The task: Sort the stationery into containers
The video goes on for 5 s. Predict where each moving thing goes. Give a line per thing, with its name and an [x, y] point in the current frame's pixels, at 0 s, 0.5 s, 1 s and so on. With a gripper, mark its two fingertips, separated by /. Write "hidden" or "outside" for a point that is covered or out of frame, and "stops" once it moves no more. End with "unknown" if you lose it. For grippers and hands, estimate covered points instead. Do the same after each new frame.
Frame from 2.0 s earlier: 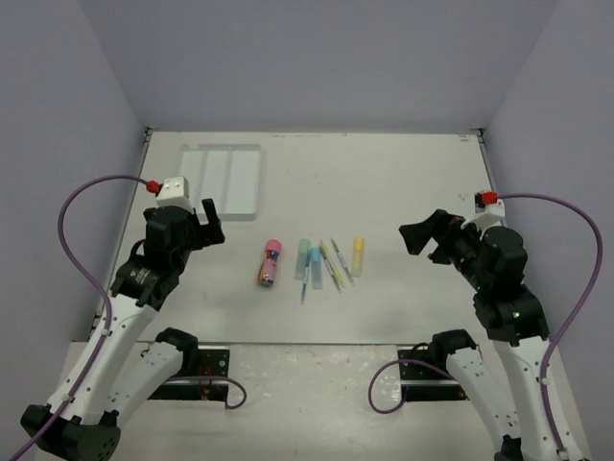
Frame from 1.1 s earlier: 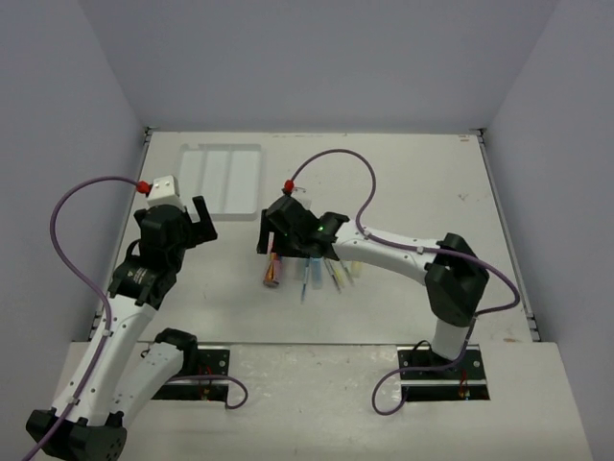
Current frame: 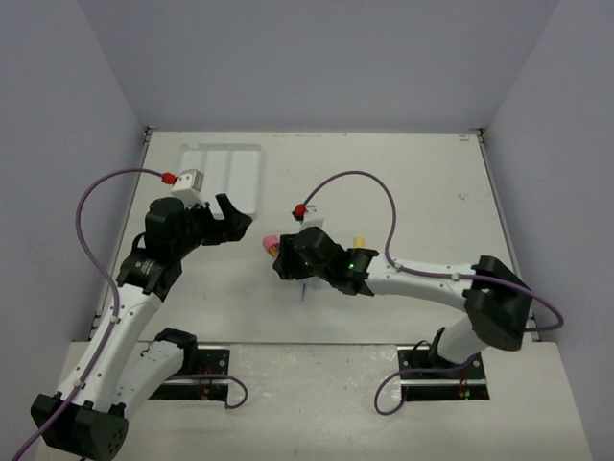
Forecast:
pink-capped crayon tube: [278, 255] [272, 233] [273, 222] hidden [189, 175] [189, 178] [183, 178] hidden [183, 178] stops
yellow highlighter: [358, 256] hidden hidden [358, 256] [358, 256] [358, 256] [358, 256] [359, 256] [359, 251] [343, 236] [327, 208]
robot's left gripper: [220, 220]/[250, 218] [268, 222]/[273, 222] [262, 206]/[271, 204] [175, 132]/[190, 130] [175, 157]/[188, 158] [169, 164]/[200, 163] [204, 175]/[237, 169] [218, 199]/[249, 195] [290, 204]/[312, 206] [336, 222]/[345, 224] [324, 176]/[327, 176]
robot's right gripper: [275, 265]/[291, 261] [267, 250]/[280, 244] [270, 236]/[295, 227] [306, 232]/[334, 227] [310, 240]/[338, 234] [309, 237]/[338, 235] [349, 251]/[370, 252] [355, 257]/[363, 257] [347, 237]/[354, 236] [332, 237]/[338, 235] [331, 238]/[358, 232]

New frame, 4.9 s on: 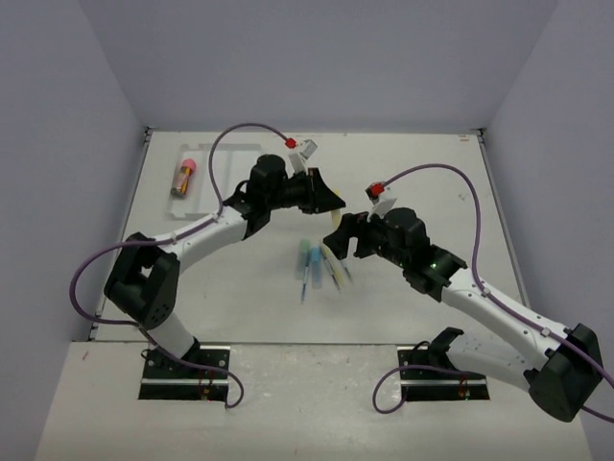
yellow highlighter: [336, 209] [273, 196] [244, 190] [244, 190] hidden [244, 190] hidden [244, 190] stops
blue highlighter: [317, 267] [317, 267] [317, 267] [317, 267] [321, 265] [312, 236] [307, 211] [227, 160] [231, 188] [234, 190] hidden
robot's left gripper: [340, 201]/[343, 202] [241, 158]/[246, 157] [225, 176]/[255, 173] [219, 182]/[254, 182] [239, 202]/[269, 202] [302, 218]/[311, 221] [319, 215]/[320, 216] [220, 131]/[227, 130] [226, 174]/[235, 173] [224, 168]/[255, 165] [217, 186]/[250, 185]
robot's right gripper: [326, 238]/[352, 231] [339, 246]/[369, 241] [319, 253]/[333, 251] [315, 273]/[324, 272] [319, 272]/[323, 272] [311, 246]/[314, 245] [303, 244]/[322, 238] [317, 245]/[347, 244] [312, 248]/[340, 248] [297, 250]/[312, 251] [299, 257]/[313, 258]

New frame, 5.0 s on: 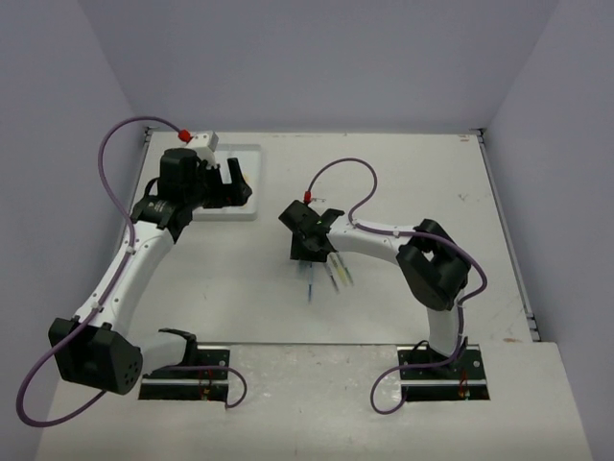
green highlighter: [302, 259] [302, 259] [302, 259] [302, 259] [301, 258] [289, 245] [286, 236] [243, 163] [241, 186] [252, 193] [254, 194]
robot's left gripper: [218, 191]/[250, 190] [218, 195]/[250, 195] [221, 198]/[252, 198] [221, 198]/[252, 198] [220, 200]/[251, 199] [272, 222]/[290, 222] [291, 221]/[294, 221] [238, 144]/[243, 143] [242, 178]/[246, 178] [234, 180]/[262, 177] [209, 163]/[244, 160]
robot's right gripper: [298, 257]/[313, 259] [297, 260]/[309, 261] [299, 257]/[312, 257] [296, 257]/[309, 257] [297, 259]/[304, 259] [284, 243]/[291, 242] [282, 239]/[288, 237] [289, 237]/[320, 233] [301, 241]/[333, 238] [316, 244]/[345, 243] [341, 262]/[356, 259]

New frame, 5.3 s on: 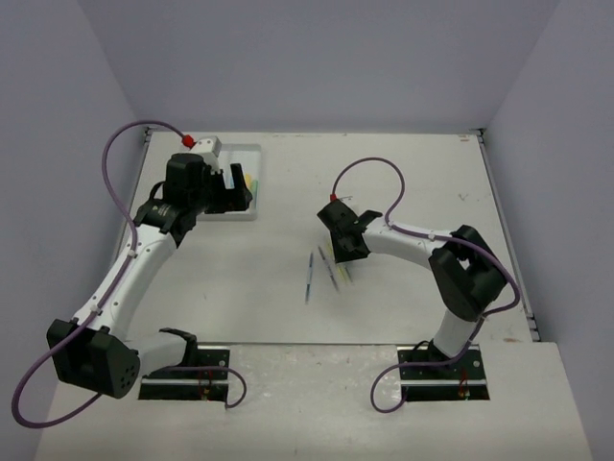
grey-green pen: [342, 261] [348, 260] [344, 256] [310, 246] [240, 191] [214, 180] [218, 194] stops
yellow pen: [335, 262] [335, 262] [335, 262] [335, 262] [335, 262] [335, 262] [335, 262] [335, 262] [342, 262] [341, 248] [333, 238]
robot's left gripper: [217, 196]/[250, 195] [226, 200]/[258, 201] [319, 225]/[328, 235] [334, 228]/[334, 228] [264, 136]/[265, 136] [211, 166]/[212, 165] [202, 163]/[233, 163] [218, 155]/[254, 157] [228, 179]/[261, 182] [302, 206]/[314, 222] [329, 215]/[333, 230]
robot's right gripper: [344, 258]/[354, 256] [346, 256]/[346, 256] [335, 248]/[336, 248] [323, 250]/[323, 250] [342, 233]/[370, 231] [340, 242]/[367, 238] [339, 255]/[350, 254] [334, 264]/[341, 263] [342, 263]/[342, 263] [346, 231]/[346, 231] [333, 245]/[333, 244]

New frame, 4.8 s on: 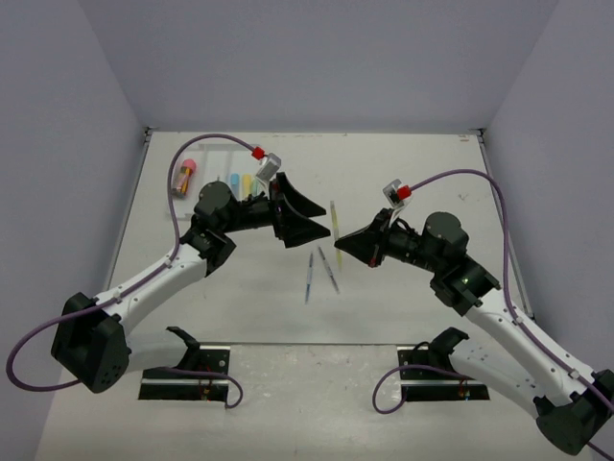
yellow pen: [337, 236] [294, 217] [225, 176] [209, 187] [211, 189] [203, 188] stops
purple pen: [328, 269] [328, 269] [328, 269] [328, 269] [331, 269] [336, 265] [330, 249] [326, 212] [327, 185] hidden [206, 191]
robot's left gripper: [325, 211]/[329, 230] [336, 221]/[336, 222] [216, 126]/[217, 126] [206, 166]/[207, 165] [195, 169]/[225, 168] [199, 152]/[234, 147] [317, 224]/[324, 238] [333, 228]/[333, 229] [249, 103]/[250, 103] [200, 165]/[201, 165] [196, 177]/[219, 180]
robot's right gripper: [337, 241]/[337, 241] [325, 246]/[328, 242] [335, 235]/[362, 230] [330, 257]/[354, 252] [326, 266]/[338, 263] [339, 268]/[339, 268] [329, 240]/[329, 240] [326, 239]/[327, 238] [344, 233]/[373, 230] [344, 245]/[373, 242] [323, 249]/[347, 251]

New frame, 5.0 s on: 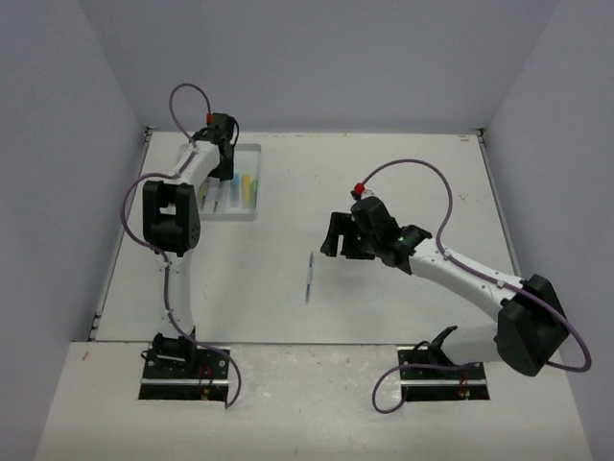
blue pen: [309, 278] [309, 278] [314, 278] [316, 264] [312, 241] [313, 234] hidden hidden [212, 187] stops
robot's left gripper: [196, 177]/[219, 180] [184, 153]/[220, 146] [197, 183]/[231, 178] [271, 213]/[287, 220] [308, 220]/[313, 232] [297, 165]/[298, 165] [202, 149]/[203, 149] [207, 165]/[208, 166] [197, 156]/[223, 157] [142, 184]/[183, 174] [152, 225]/[191, 216]
robot's right gripper: [323, 249]/[347, 251] [304, 269]/[326, 269] [316, 279]/[318, 279] [312, 273]/[312, 273] [313, 250]/[313, 249] [317, 230]/[343, 223] [340, 229]/[370, 226] [332, 238]/[361, 233] [332, 235]/[362, 231] [397, 213]/[436, 214] [424, 236]/[461, 238]

